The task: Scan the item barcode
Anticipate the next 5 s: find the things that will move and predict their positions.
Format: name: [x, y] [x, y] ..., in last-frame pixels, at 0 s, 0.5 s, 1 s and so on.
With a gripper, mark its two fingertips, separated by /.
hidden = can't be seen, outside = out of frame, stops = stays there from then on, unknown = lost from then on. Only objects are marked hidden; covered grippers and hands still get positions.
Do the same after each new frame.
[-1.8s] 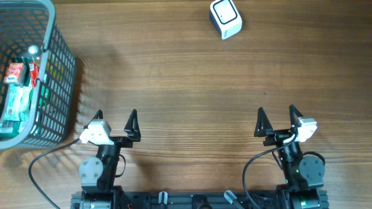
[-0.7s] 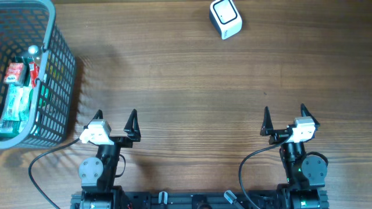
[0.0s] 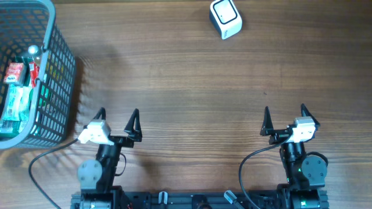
yellow bottle with grey cap: [46, 64] [46, 64] [46, 64] [46, 64] [46, 64] [46, 64] [47, 64] [47, 64] [47, 64] [48, 63] [26, 45]
robot's left gripper: [106, 109]/[134, 110] [95, 91]/[126, 93] [34, 43]/[76, 30] outside outside [2, 69]/[29, 50] [17, 58]/[46, 45] [28, 62]/[51, 51] [37, 60]/[46, 56] [40, 58]/[44, 56] [20, 41]/[25, 38]

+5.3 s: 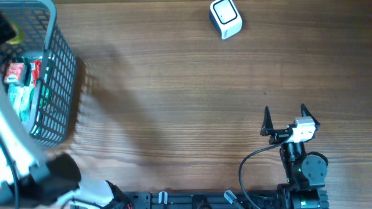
yellow bottle with grey cap: [9, 31] [39, 17] [119, 32] [151, 51] hidden [157, 81] [177, 74] [196, 71] stops
robot's left gripper: outside outside/[3, 17] [132, 28]/[138, 27] [139, 54]/[144, 53] [160, 66]/[164, 67] [159, 82]/[162, 83] [174, 96]/[186, 99] [181, 101]/[194, 103] [127, 60]/[149, 57] [34, 60]/[60, 47] outside/[21, 62]

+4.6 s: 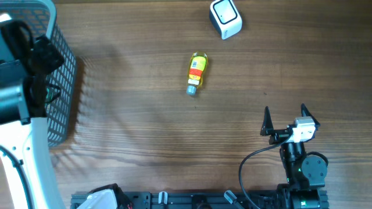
small jar with green lid: hidden hidden [48, 98] [48, 98] [49, 98] [49, 98] [49, 98] [49, 97] [35, 86] [11, 56] [86, 54]
robot's left gripper: [21, 62]/[47, 47] [2, 92]/[28, 69] [16, 100]/[39, 76] [24, 110]/[43, 85] [36, 102]/[52, 77] [40, 107]/[56, 83] [43, 102]/[53, 89] [44, 100]/[51, 90] [29, 90]/[36, 79] outside [96, 44]/[110, 37]

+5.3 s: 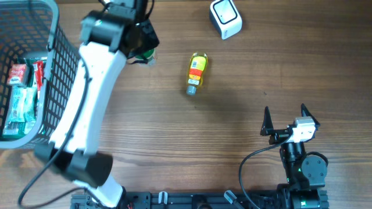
small jar with green lid: [146, 55] [153, 79] [155, 97] [158, 104] [158, 98] stops
robot's left gripper: [135, 47]/[148, 41] [151, 70]/[162, 66] [150, 90]/[161, 88] [153, 96]/[165, 95] [150, 94]/[170, 92] [152, 97]/[170, 96] [149, 67]/[172, 62] [30, 58]/[59, 37] outside outside/[15, 54] [20, 81]/[36, 65]

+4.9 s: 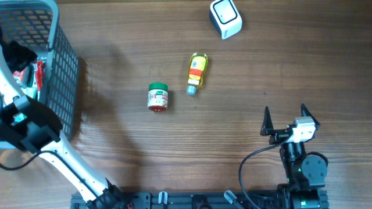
red stick packet: [40, 77] [37, 76] [35, 76] hidden hidden hidden hidden hidden [52, 78] [60, 80] [62, 81]
robot's left gripper: [18, 81]/[34, 65] [24, 81]/[39, 67] [30, 78]/[42, 68] [31, 75]/[44, 68] [30, 83]/[42, 77] [38, 88]/[47, 83] [44, 87]/[44, 87] [34, 68]/[34, 68] [24, 47]/[24, 47] [8, 56]/[30, 42] [30, 73]/[45, 62]

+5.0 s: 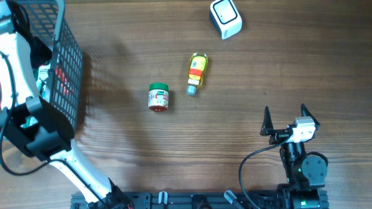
red stick packet: [62, 81] [62, 81] [63, 82] [65, 83] [62, 80] [29, 61] [55, 42] [144, 47] [177, 72] [181, 78] [181, 78]
robot's left gripper: [30, 73]/[45, 62] [48, 75]/[61, 64] [58, 77]/[67, 70] [63, 76]/[63, 76] [58, 70]/[58, 70] [30, 48]/[30, 48] [27, 24]/[27, 24] [160, 41]/[160, 41] [176, 64]/[178, 64] [139, 35]/[160, 32] outside

